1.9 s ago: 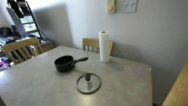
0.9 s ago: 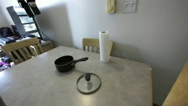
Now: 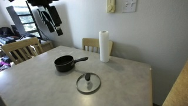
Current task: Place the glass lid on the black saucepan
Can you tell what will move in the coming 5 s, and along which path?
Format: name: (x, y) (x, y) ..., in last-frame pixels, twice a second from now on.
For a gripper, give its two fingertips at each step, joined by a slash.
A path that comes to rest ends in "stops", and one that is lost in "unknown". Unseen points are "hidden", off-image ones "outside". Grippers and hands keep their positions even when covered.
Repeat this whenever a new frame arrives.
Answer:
gripper: (62, 35)/(53, 32) (65, 37)/(55, 35) (83, 42)/(69, 43) (90, 48)/(75, 49) (90, 58)/(76, 58) (92, 69)/(79, 68) (94, 73)/(82, 71) (93, 77)/(81, 74) (92, 79)/(81, 76) (90, 79)/(83, 77) (90, 79)/(84, 78)

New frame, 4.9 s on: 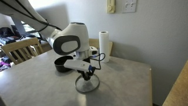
glass lid with black knob: (87, 82) (91, 77) (92, 68) (88, 57) (78, 52) (70, 51) (63, 52) (62, 56) (63, 59) stops
gripper: (89, 79)/(84, 78) (92, 76)/(87, 76) (95, 63)/(89, 64) (91, 51)/(85, 53) (80, 47)/(75, 48) (72, 46)/(66, 47) (65, 47)/(60, 47) (64, 53)/(59, 53) (66, 55)/(61, 56) stops

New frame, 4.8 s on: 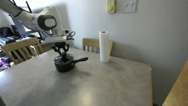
gripper: (66, 55)/(61, 56) (66, 55)/(61, 56) (66, 55)/(61, 56) (66, 56)/(61, 56) (65, 56)/(59, 57) (66, 56)/(56, 57) (64, 57)/(58, 58) (64, 57)/(60, 58) (67, 57)/(62, 58) stops

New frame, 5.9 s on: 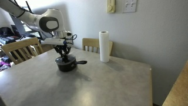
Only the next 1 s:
gripper: (67, 58)/(63, 57) (68, 57)/(61, 57) (70, 54)/(60, 54)

